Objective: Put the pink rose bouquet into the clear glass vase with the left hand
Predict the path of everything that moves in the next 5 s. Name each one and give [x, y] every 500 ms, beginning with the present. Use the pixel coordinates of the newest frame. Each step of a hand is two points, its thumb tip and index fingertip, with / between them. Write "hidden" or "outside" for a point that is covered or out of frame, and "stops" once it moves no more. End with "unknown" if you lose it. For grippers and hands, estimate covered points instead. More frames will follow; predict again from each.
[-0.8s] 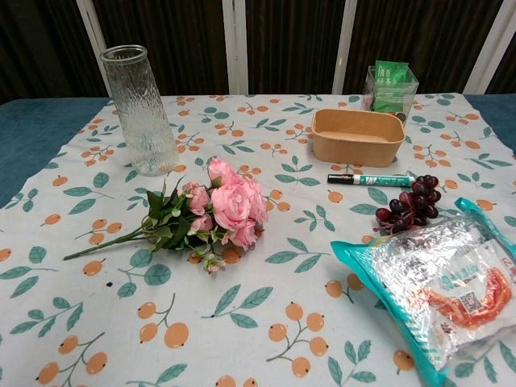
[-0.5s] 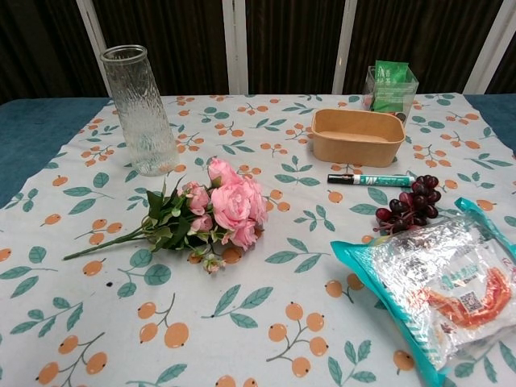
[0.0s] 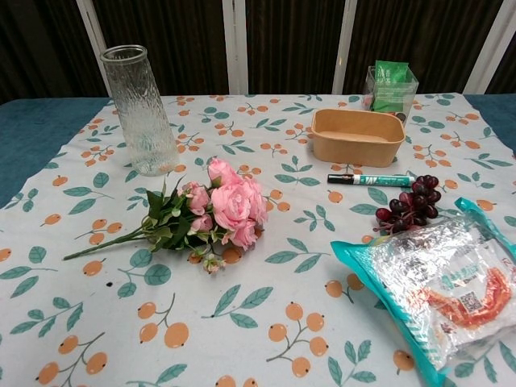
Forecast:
pink rose bouquet: [187, 215] [187, 215] [187, 215] [188, 214] [202, 214] [196, 175] [137, 91] [81, 20] [90, 4] [109, 12] [123, 16]
left five-fingered robot hand: outside [47, 210]/[64, 124] [176, 236]/[179, 160] [206, 240]/[212, 173] [218, 225]/[225, 172] [210, 181]/[218, 131] outside outside outside outside outside

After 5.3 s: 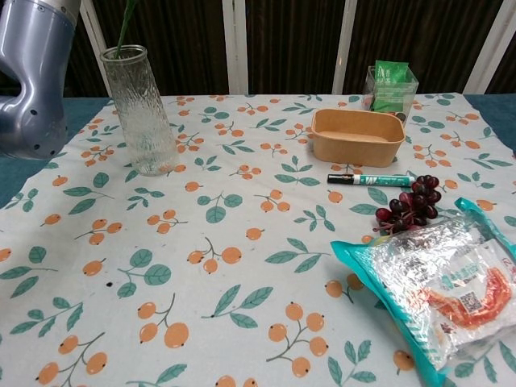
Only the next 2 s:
pink rose bouquet: [127, 16] [139, 15] [121, 28] [95, 34] [93, 35]

